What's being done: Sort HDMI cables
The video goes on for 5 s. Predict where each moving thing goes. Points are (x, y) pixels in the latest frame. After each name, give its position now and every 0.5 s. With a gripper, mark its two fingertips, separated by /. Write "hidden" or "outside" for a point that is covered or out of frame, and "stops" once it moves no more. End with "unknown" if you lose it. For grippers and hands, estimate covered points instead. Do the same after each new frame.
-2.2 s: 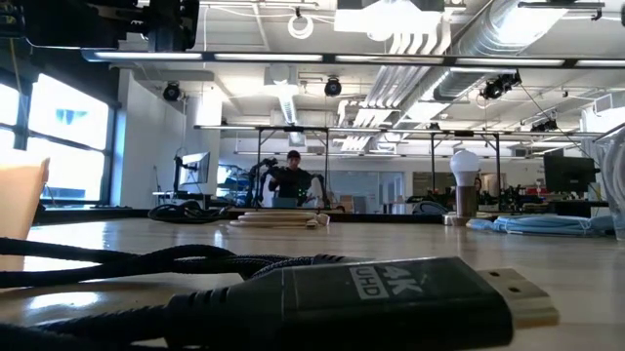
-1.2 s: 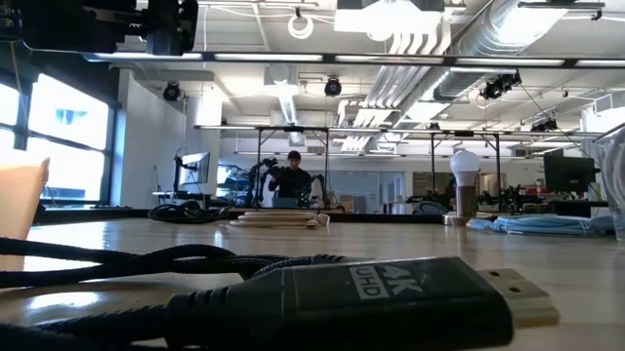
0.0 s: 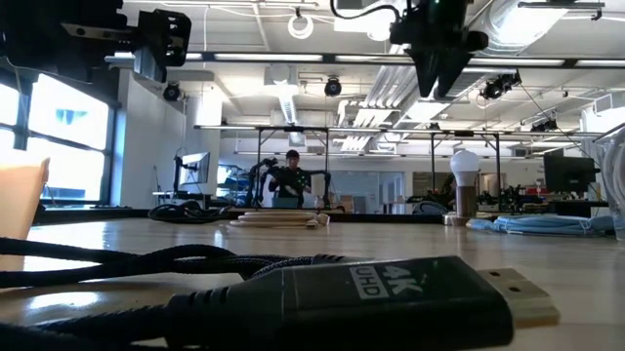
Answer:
light blue coiled cable: (542, 225) (542, 225) (542, 225) (542, 225) (542, 225) (538, 224) (497, 193) (449, 87) hidden hidden hidden
robot's left gripper: (163, 77)/(96, 77) (163, 78)/(96, 77) (149, 113)/(80, 117) (156, 110)/(89, 115) (158, 106)/(91, 111) (159, 104)/(93, 109) stops
robot's right gripper: (427, 99)/(442, 98) (443, 124)/(457, 120) (500, 172)/(510, 162) (525, 210)/(535, 200) (531, 244)/(540, 235) (535, 243)/(535, 242) (485, 220)/(485, 219) (437, 90)/(437, 90) outside outside outside

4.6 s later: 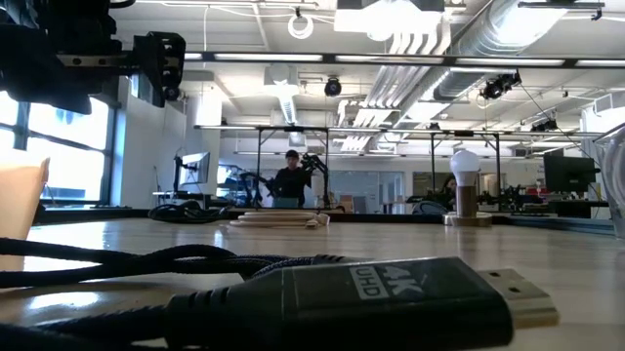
robot's left gripper: (161, 101)/(96, 108) (161, 101)/(95, 107) (161, 101)/(95, 107) (161, 101)/(96, 108) (161, 101)/(96, 108) (161, 100)/(95, 107) (217, 76)/(198, 96) (199, 38)/(181, 57) (191, 72)/(176, 79) (199, 127)/(184, 130) (195, 171)/(181, 169)
robot's right gripper: outside outside outside outside outside outside outside (377, 3)/(382, 4) (369, 29)/(371, 29) (369, 26)/(369, 27) (370, 37)/(370, 36)

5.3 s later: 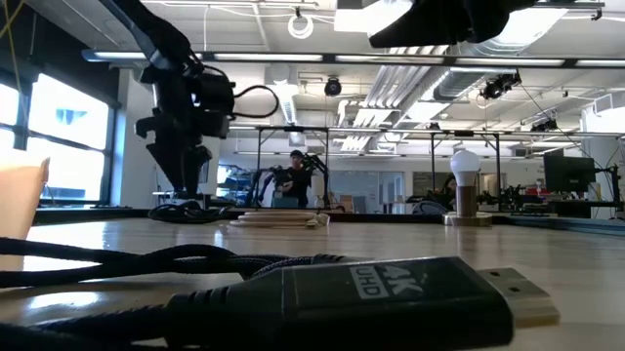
black coiled cable: (188, 213) (188, 213) (187, 213) (189, 212) (192, 193) (166, 133) (82, 80) (12, 73) hidden hidden hidden
robot's left gripper: (191, 191)/(179, 187) (192, 213)/(184, 213) (188, 221)/(182, 222) (184, 221)/(184, 221) (193, 201)/(193, 201) (163, 123)/(163, 123) (12, 24)/(12, 24) outside outside outside (92, 53)/(1, 27)
robot's right gripper: (372, 42)/(371, 41) (374, 39)/(370, 40) (376, 45)/(372, 45) (377, 47)/(373, 49) (382, 51)/(376, 54) (384, 51)/(376, 54) (387, 46)/(378, 54) (387, 26)/(376, 40) outside/(387, 18) outside/(394, 0) outside/(397, 6)

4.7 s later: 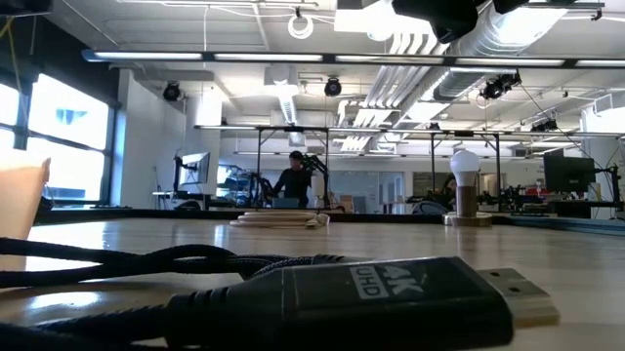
robot's left gripper: outside (197, 51)/(159, 57) (259, 103)/(241, 108) (282, 130)/(275, 133) (296, 130)/(288, 134) (294, 132)/(284, 136) (288, 138)/(277, 142) (271, 160)/(259, 165) (270, 200)/(257, 206) (270, 218)/(255, 223) (260, 237)/(258, 236)
robot's right gripper: outside/(396, 3) outside/(397, 7) outside/(404, 8) (434, 36)/(420, 34) (432, 31)/(416, 33) outside (423, 14)/(401, 18) (418, 41)/(397, 43) (419, 43)/(398, 44) (426, 56)/(404, 57) (433, 54)/(408, 56)

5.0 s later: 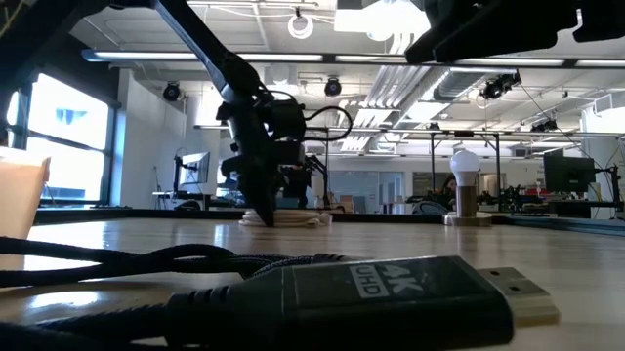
pale pink coiled cable: (285, 218) (295, 218) (307, 214) (315, 208) (316, 208) (316, 207) (317, 207) (317, 207) (331, 186) (340, 170) (346, 159)
robot's left gripper: (260, 237)/(258, 236) (276, 230)/(275, 229) (298, 208)/(297, 208) (299, 207)/(298, 207) (299, 206)/(298, 205) (300, 204)/(299, 203) (300, 204)/(299, 203) (300, 205)/(299, 204) (307, 180)/(306, 179) (314, 145)/(313, 144) (314, 140)/(312, 139)
robot's right gripper: (433, 54)/(408, 56) (430, 55)/(406, 57) (394, 62)/(383, 64) (381, 82)/(374, 77) (386, 78)/(374, 76) (368, 67)/(371, 59) (366, 65)/(365, 61) (363, 59)/(365, 57) (367, 75)/(367, 67) (385, 94)/(377, 76) (394, 115)/(383, 98)

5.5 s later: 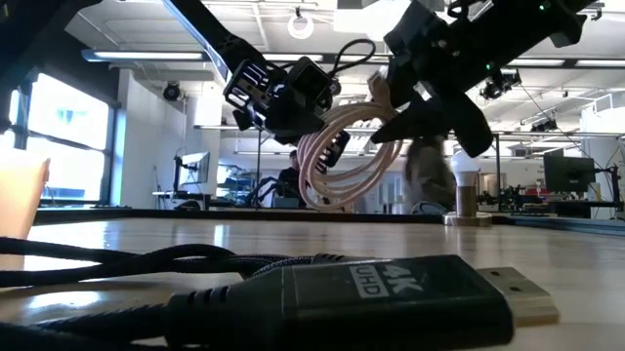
pale pink coiled cable: (351, 153) (359, 157) (368, 161) hidden hidden hidden hidden hidden hidden hidden hidden
robot's left gripper: (320, 128)/(318, 127) (329, 139)/(324, 135) (343, 121)/(337, 119) (318, 92)/(314, 94) (289, 123)/(282, 124) (268, 138)/(260, 137) (267, 136)/(258, 135) (263, 130)/(253, 128) (250, 124)/(237, 121) stops
robot's right gripper: (371, 139)/(362, 120) (375, 135)/(373, 128) (385, 144)/(383, 138) (377, 106)/(376, 100) outside outside outside outside outside outside outside

